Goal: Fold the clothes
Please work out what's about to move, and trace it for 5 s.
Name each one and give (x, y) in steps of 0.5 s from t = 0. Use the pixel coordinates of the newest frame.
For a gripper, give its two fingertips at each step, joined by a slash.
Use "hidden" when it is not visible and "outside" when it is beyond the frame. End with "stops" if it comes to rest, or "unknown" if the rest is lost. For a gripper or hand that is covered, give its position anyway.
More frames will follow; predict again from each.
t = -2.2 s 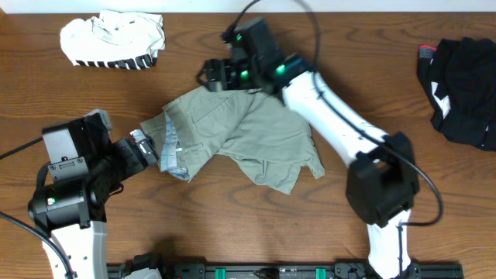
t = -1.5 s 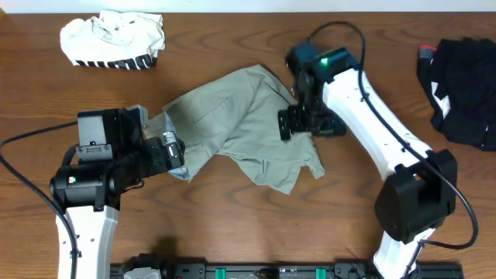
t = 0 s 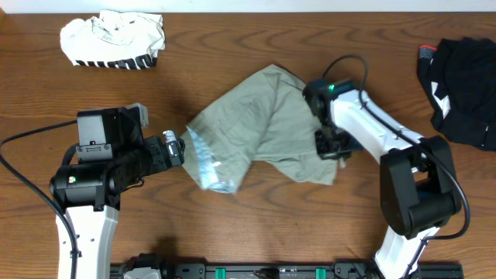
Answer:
grey-green shorts: (260, 130) (308, 133) (321, 128) stops
robot's left gripper: (147, 154)/(184, 144) (147, 154)/(184, 144) (139, 155)/(177, 142) (88, 178)/(117, 146) (75, 195)/(97, 157) stops
robot's right gripper: (343, 158)/(343, 158) (387, 126)/(399, 126) (332, 132)/(372, 125) (261, 149)/(296, 132) (244, 167)/(273, 144) (244, 171)/(271, 148) (255, 159)/(262, 152) (263, 150)/(263, 150) (244, 166)/(269, 144) (241, 162)/(261, 143) (240, 154)/(263, 136)

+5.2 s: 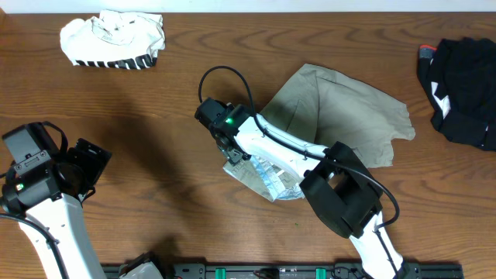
grey-green shorts: (321, 128) (321, 128) (321, 128) (317, 123) (300, 113) (276, 109) (271, 108) stops
robot's left gripper: (77, 194)/(99, 156) (77, 194)/(99, 156) (77, 194)/(99, 156) (77, 194)/(99, 156) (77, 195)/(100, 157) (78, 196)/(100, 158) (80, 196)/(102, 158) (91, 189)/(114, 153) (126, 172)/(155, 148) (162, 146)/(193, 131) (188, 144)/(217, 132)
robot's right gripper: (237, 151)/(260, 134) (237, 150)/(260, 140) (251, 149)/(252, 149) (246, 129)/(246, 129) (206, 76)/(206, 76) (189, 55)/(213, 53) (239, 60)/(277, 57) (314, 108)/(358, 109) (326, 112)/(368, 116) (347, 112)/(385, 121) (351, 122)/(385, 135)

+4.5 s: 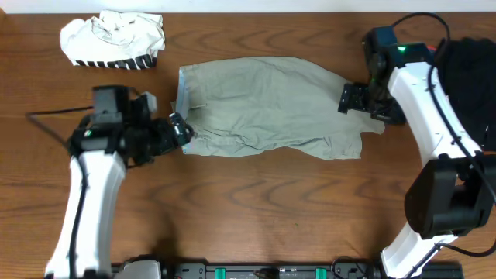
grey-green shorts: (271, 108) (271, 108) (271, 108) (271, 108) (271, 108) (271, 108) (271, 108) (271, 108) (273, 108) (276, 119) (276, 138)
robot's left gripper: (162, 146)/(193, 131) (188, 144)/(217, 132) (189, 133)/(218, 123) (184, 133)/(214, 122) (197, 135)/(213, 128) (204, 133)/(206, 133) (204, 133)/(206, 132) (204, 134)/(206, 133) (205, 135)/(206, 134) (193, 118)/(194, 118) (183, 125)/(183, 125)
robot's right gripper: (347, 112)/(385, 121) (351, 122)/(385, 135) (347, 124)/(380, 135) (344, 126)/(376, 136) (344, 125)/(375, 134) (355, 115)/(386, 125) (356, 116)/(384, 126) (361, 122)/(374, 127) (366, 126)/(366, 126) (379, 105)/(379, 105) (395, 99)/(395, 99)

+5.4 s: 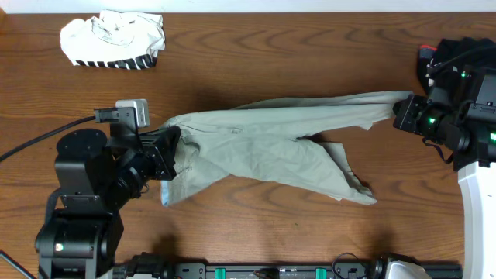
grey-green shorts: (273, 144) (267, 144) (258, 160) (255, 149) (254, 124) (250, 120) stops
robot's left gripper: (176, 129)/(177, 129) (169, 127)/(170, 127) (153, 142)/(154, 142) (147, 117)/(148, 116) (157, 69)/(167, 62) (143, 93)/(175, 73) (129, 139)/(168, 120) (148, 166)/(184, 150) (147, 160)/(181, 145) (142, 160)/(176, 145) (147, 163)/(180, 150)
robot's right gripper: (396, 106)/(396, 106) (395, 104)/(395, 104) (401, 114)/(401, 114) (387, 97)/(387, 97) (367, 77)/(380, 85) (358, 91)/(388, 105) (342, 132)/(378, 144) (310, 153)/(348, 160) (302, 185)/(338, 195) (290, 192)/(325, 202) (293, 193)/(316, 200)

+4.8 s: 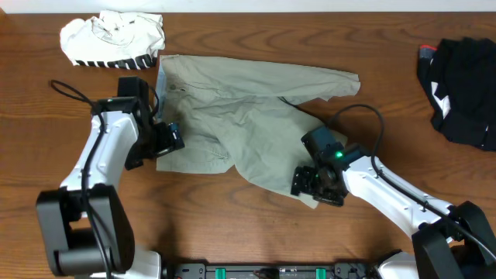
grey-green shorts: (250, 120) (250, 120) (250, 120) (250, 122) (250, 122) (249, 122) (249, 123) (249, 124) (249, 125) (250, 128) (257, 145)
robot's left gripper: (145, 162)/(179, 148) (149, 162)/(182, 149) (155, 158)/(184, 147) (170, 159)/(171, 159) (160, 157)/(161, 157) (136, 175)/(173, 161) (157, 168)/(189, 153) (161, 177)/(192, 162) (180, 173)/(181, 173) (173, 169)/(174, 168) (154, 175)/(155, 175)
robot's right gripper: (293, 191)/(320, 199) (292, 194)/(317, 200) (291, 192)/(316, 199) (302, 195)/(305, 196) (313, 175)/(313, 175) (335, 163)/(335, 163) (335, 164)/(335, 164) (335, 164)/(335, 164) (335, 162)/(335, 162) (339, 150)/(339, 150) (360, 141)/(360, 141)

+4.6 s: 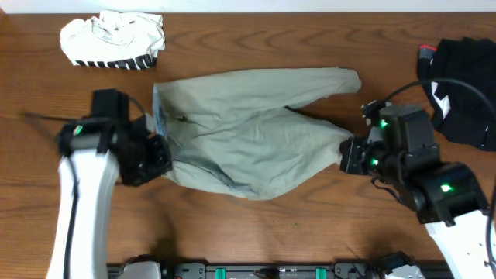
grey-green shorts: (250, 129) (258, 149) (265, 128) (250, 54) (261, 32) (254, 66) (258, 49) (280, 27) (270, 94) (267, 111) (266, 112)
robot's left gripper: (169, 168)/(170, 167) (154, 180)/(155, 179) (142, 101)/(143, 101) outside outside outside outside outside (178, 80)/(179, 80) (182, 125)/(182, 125) (187, 139)/(188, 139)
robot's right gripper: (342, 145)/(342, 145) (361, 142)/(361, 142) (371, 80)/(371, 80) outside outside outside outside outside (366, 89)/(366, 89) (364, 126)/(364, 126) (367, 110)/(367, 110)

